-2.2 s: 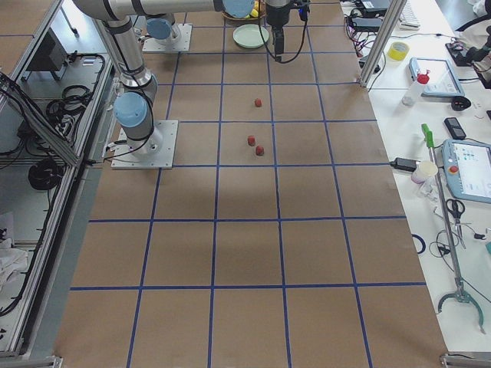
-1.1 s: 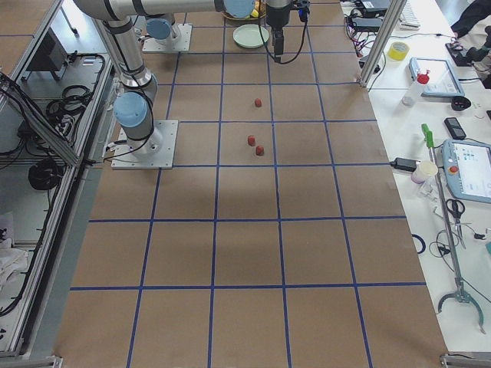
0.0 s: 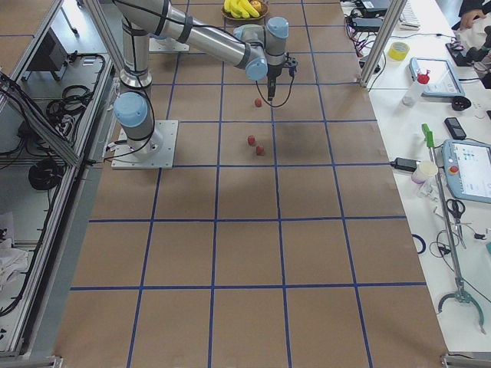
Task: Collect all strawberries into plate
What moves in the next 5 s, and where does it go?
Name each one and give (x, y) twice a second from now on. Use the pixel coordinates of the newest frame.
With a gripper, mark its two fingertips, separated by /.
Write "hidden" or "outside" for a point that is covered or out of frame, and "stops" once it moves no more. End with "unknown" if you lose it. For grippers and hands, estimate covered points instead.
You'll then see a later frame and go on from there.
red strawberry: (258, 102) (258, 102) (259, 95) (260, 87) (261, 79) (259, 70) (257, 68) (257, 67) hidden hidden hidden
robot's right gripper: (270, 87)/(270, 100) (261, 98)/(260, 109) (259, 103)/(258, 109) (262, 98)/(262, 102) (262, 79)/(262, 84) (260, 67)/(260, 72) (257, 65)/(256, 73) (263, 60)/(264, 73) (273, 74)/(275, 86) (268, 99)/(271, 113) (260, 117)/(261, 131)

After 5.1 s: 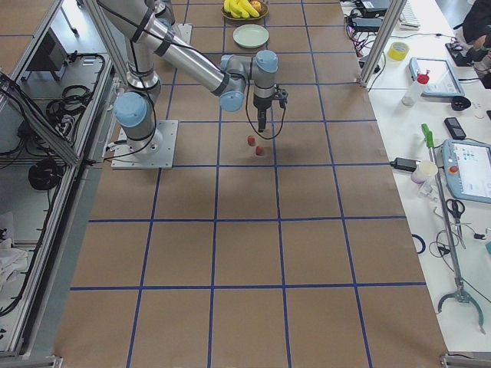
red strawberry: (251, 140) (251, 140) (251, 140) (251, 140) (251, 140) (251, 140) (251, 140) (259, 120) (257, 90) (253, 71) (250, 68)
robot's right gripper: (259, 120)/(259, 135) (256, 128)/(255, 141) (253, 131)/(252, 142) (251, 133)/(251, 143) (250, 136)/(250, 146) (250, 139)/(249, 145) (251, 138)/(251, 144) (259, 118)/(258, 123) (259, 83)/(259, 88) (252, 66)/(251, 71) (250, 64)/(250, 71)

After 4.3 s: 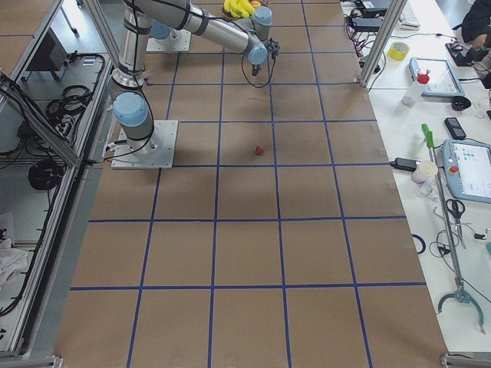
red strawberry: (255, 73) (252, 70) (249, 67) (246, 64) stops
robot's left gripper: outside outside outside outside outside outside outside (252, 12)/(252, 21) (245, 37)/(244, 46) (243, 48)/(243, 56) (246, 55)/(247, 63)
robot's right gripper: (254, 70)/(254, 76) (250, 65)/(250, 71) (253, 54)/(252, 68) (262, 41)/(262, 55) (267, 36)/(267, 49) (261, 44)/(263, 56) (266, 41)/(269, 55) stops

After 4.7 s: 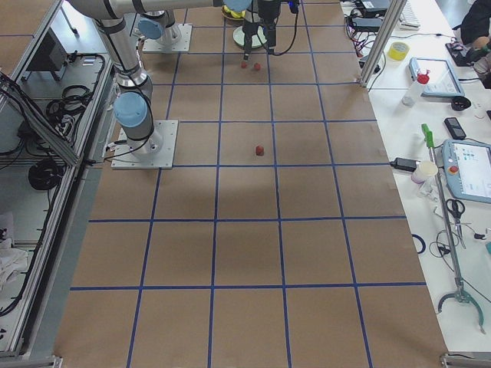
red strawberry: (244, 64) (244, 64) (244, 64) (244, 64) hidden hidden hidden hidden hidden (263, 37) hidden
robot's left gripper: (244, 51)/(245, 59) (246, 56)/(247, 64) (245, 57)/(246, 65) (244, 62)/(245, 67) (248, 59)/(249, 62) (261, 31)/(262, 35) (258, 21)/(258, 25) (250, 23)/(251, 26) (249, 22)/(250, 27) (256, 19)/(258, 26) (264, 33)/(266, 41)
robot's right gripper: (268, 40)/(271, 54) (269, 39)/(273, 53) (271, 39)/(275, 53) (271, 39)/(275, 53) (270, 40)/(274, 54) (270, 40)/(273, 54) (270, 40)/(273, 54) (270, 39)/(273, 54) (270, 39)/(273, 54) (273, 45)/(276, 60) (274, 76)/(276, 93)

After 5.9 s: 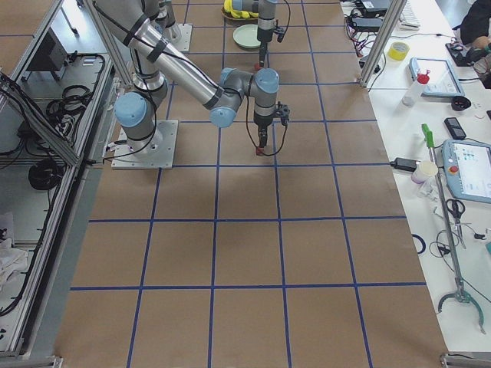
red strawberry: (257, 67) (257, 67) (257, 67) (260, 60) (264, 52) hidden hidden hidden (249, 29) stops
red strawberry: (259, 150) (259, 150) (259, 150) (261, 147) (263, 136) (263, 97) (260, 81) (258, 71) stops
robot's left gripper: (262, 58)/(261, 66) (258, 60)/(257, 68) (257, 65)/(256, 69) (260, 60)/(260, 63) (264, 32)/(265, 35) (257, 19)/(258, 23) (253, 22)/(253, 25) (253, 21)/(254, 26) (255, 17)/(257, 26) (264, 28)/(266, 36) (265, 46)/(267, 54)
robot's right gripper: (260, 132)/(261, 147) (257, 140)/(258, 154) (257, 146)/(257, 155) (259, 146)/(260, 151) (264, 117)/(265, 121) (260, 80)/(259, 84) (258, 66)/(257, 70) (256, 60)/(255, 70) (264, 46)/(263, 60) (275, 43)/(275, 58) (272, 46)/(273, 60)

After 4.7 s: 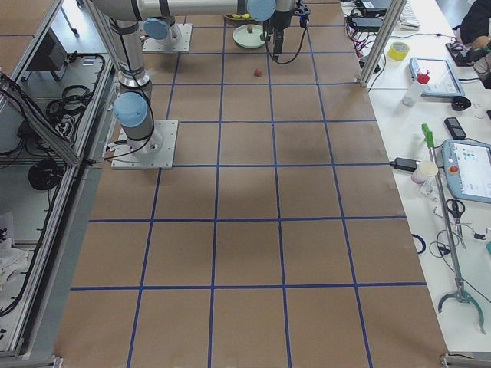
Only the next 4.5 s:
red strawberry: (257, 73) (257, 73) (257, 73) (257, 73) (257, 73) (259, 71) hidden hidden hidden (253, 37)
robot's left gripper: (265, 35)/(267, 43) (265, 51)/(267, 60) (262, 60)/(263, 68) (260, 64)/(261, 72) (259, 68)/(260, 74) (260, 70)/(260, 73) (271, 52)/(272, 55) (268, 29)/(269, 32) (259, 27)/(260, 30) (253, 29)/(255, 34)

